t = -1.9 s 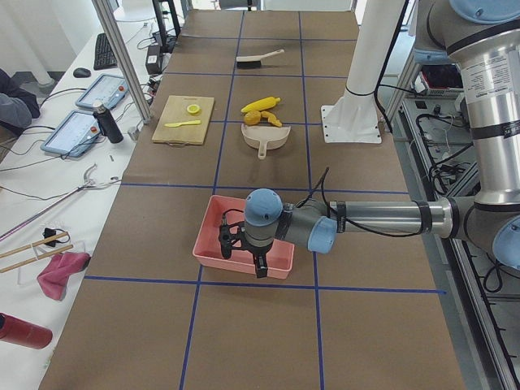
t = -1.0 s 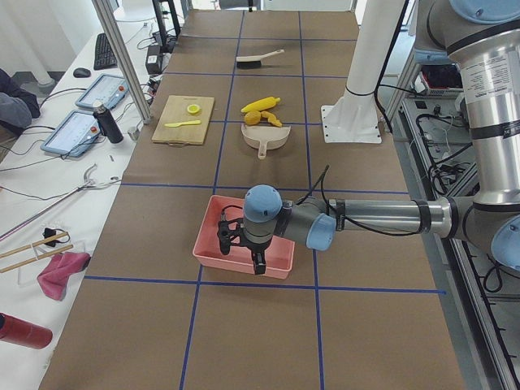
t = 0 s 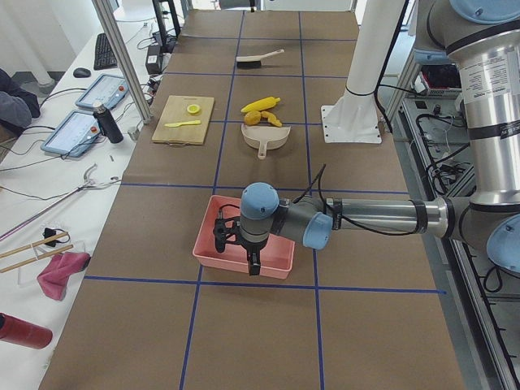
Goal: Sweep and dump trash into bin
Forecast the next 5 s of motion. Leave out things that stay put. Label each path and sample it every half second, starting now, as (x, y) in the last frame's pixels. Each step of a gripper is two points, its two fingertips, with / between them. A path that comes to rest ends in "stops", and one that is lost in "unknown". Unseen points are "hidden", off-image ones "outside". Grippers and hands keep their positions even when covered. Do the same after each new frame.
hand brush with black bristles: (255, 59) (255, 59) (255, 59) (255, 59) (255, 59) (255, 59) (255, 59) (255, 60) (255, 59) (253, 54) (249, 50)
robot's left gripper: (251, 269)/(250, 242) (249, 270)/(249, 243) (248, 271)/(247, 244) (229, 273)/(230, 246) (230, 280)/(233, 253) (234, 283)/(237, 256) (236, 279)/(238, 251) (245, 283)/(243, 253) (248, 288)/(244, 259) (251, 294)/(246, 263) (253, 296)/(248, 266)
robot's right gripper: (250, 7)/outside (247, 6)/outside (243, 4)/outside (252, 26)/(252, 19) (268, 42)/(266, 33) (272, 50)/(268, 41) (270, 58)/(268, 49) (272, 58)/(270, 50) (272, 55)/(272, 53) (271, 51)/(271, 48) (266, 44)/(265, 41)

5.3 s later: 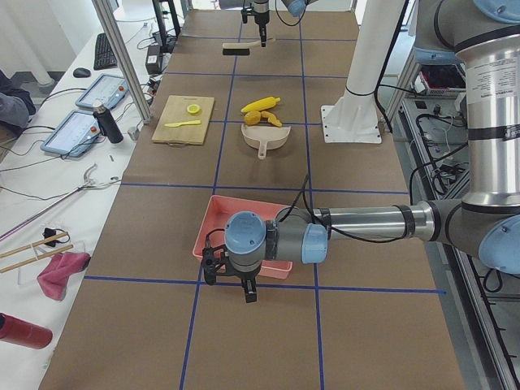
hand brush with black bristles: (242, 47) (250, 60) (258, 73) (263, 82) (266, 89) (271, 98) (277, 106) (278, 113) (279, 119) (281, 125) (283, 126)
yellow corn cob: (261, 105) (261, 105) (261, 105) (261, 105) (261, 105) (263, 108) (266, 114) (265, 120) (263, 127) (261, 133) (262, 134)
robot's left gripper: (249, 292)/(245, 262) (240, 275)/(240, 246) (232, 241)/(238, 215) (235, 187)/(250, 170) (252, 156)/(270, 146) (253, 154)/(272, 147) (251, 157)/(270, 153) (253, 154)/(269, 151) (250, 153)/(268, 152) (253, 152)/(273, 149) (257, 155)/(277, 151)
robot's right gripper: (261, 43)/(261, 40) (262, 49)/(261, 46) (277, 66)/(276, 62) (285, 78)/(284, 74) (287, 88)/(285, 84) (292, 94)/(291, 90) (293, 102)/(291, 98) (292, 109)/(290, 106) (293, 120)/(291, 117) (294, 122)/(293, 119) (297, 123)/(295, 120)

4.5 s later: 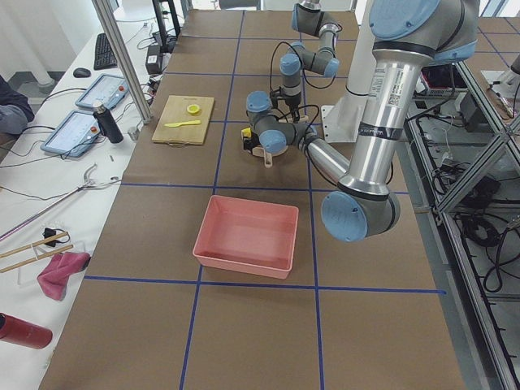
hand brush with black bristles: (280, 125) (282, 126) (284, 126) (284, 121) (284, 117) (276, 103) (256, 78) (236, 52) (236, 45) (250, 50) (261, 55)
beige dustpan: (266, 146) (266, 146) (265, 146) (262, 146) (259, 146) (255, 144) (249, 138) (243, 133) (228, 145) (224, 168) (232, 192)
yellow corn cob: (261, 132) (262, 134) (262, 135) (260, 135) (257, 134) (253, 132) (247, 127) (240, 122) (224, 132) (219, 153) (223, 177)
orange-brown potato: hidden hidden hidden hidden hidden (247, 139) (242, 134) (237, 129) (223, 140) (219, 164) (225, 189)
yellow ginger root: hidden hidden hidden hidden hidden hidden hidden hidden hidden (241, 175) (247, 185)
robot's left gripper: (252, 153)/(272, 150) (257, 154)/(276, 150) (258, 162)/(277, 158) (260, 164)/(274, 161) (263, 164)/(270, 163) (263, 162)/(270, 161) (262, 158)/(270, 156) (254, 150)/(262, 148) (242, 163)/(250, 161) (251, 199)/(259, 194) (282, 234)/(289, 227)
robot's right gripper: (294, 122)/(293, 119) (296, 123)/(295, 119) (299, 125)/(298, 122) (299, 124)/(298, 121) (299, 118)/(299, 116) (298, 106)/(298, 105) (278, 76)/(278, 75) (254, 51)/(255, 50) (255, 43)/(256, 42) (274, 47)/(275, 46) (289, 55)/(289, 53)

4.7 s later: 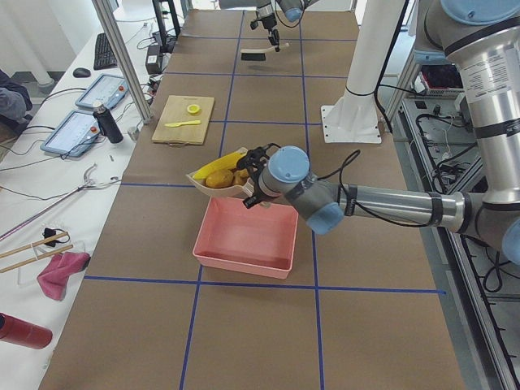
hand brush with black bristles: (259, 54) (263, 56) (267, 59) (271, 62) stops
beige dustpan: (224, 180) (239, 203) (254, 226) (267, 246) (269, 241) (263, 225) (245, 192) (245, 170) (253, 154) (262, 137) (263, 135)
yellow corn cob: (219, 165) (226, 188) (234, 210) (240, 230) (226, 232) (218, 232) stops
orange-brown potato: (219, 179) (230, 199) (241, 220) (250, 237) (241, 232) (236, 229) stops
yellow ginger root: (241, 175) (252, 194) (263, 212) (272, 230) (267, 240) (265, 246) stops
robot's left gripper: (266, 218)/(274, 211) (290, 247)/(297, 239) (297, 255)/(303, 246) (300, 254)/(307, 245) (301, 252)/(309, 244) (288, 237)/(298, 231) (260, 207)/(271, 204) (251, 181)/(261, 179) (255, 164)/(264, 164) (260, 155)/(267, 155) (258, 151)/(265, 151)
robot's right gripper: (284, 52)/(284, 50) (290, 55)/(290, 53) (290, 56)/(290, 53) (289, 58)/(289, 55) (289, 59)/(289, 54) (284, 57)/(286, 49) (257, 40)/(260, 32) (242, 14)/(243, 6) (244, 7)/outside stops

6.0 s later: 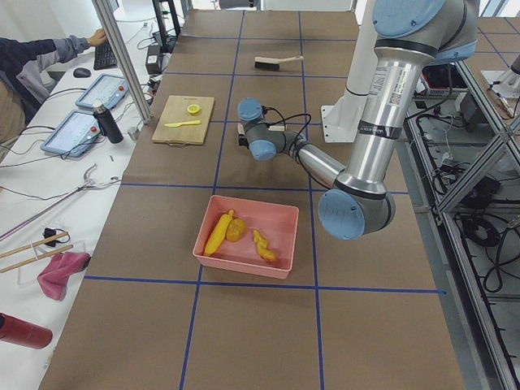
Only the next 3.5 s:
robot's left gripper: (247, 147)/(267, 147) (226, 165)/(249, 161) (223, 225)/(243, 209) (235, 291)/(245, 264) (248, 321)/(249, 289) (265, 327)/(262, 294) (258, 317)/(251, 284) (251, 311)/(243, 277)

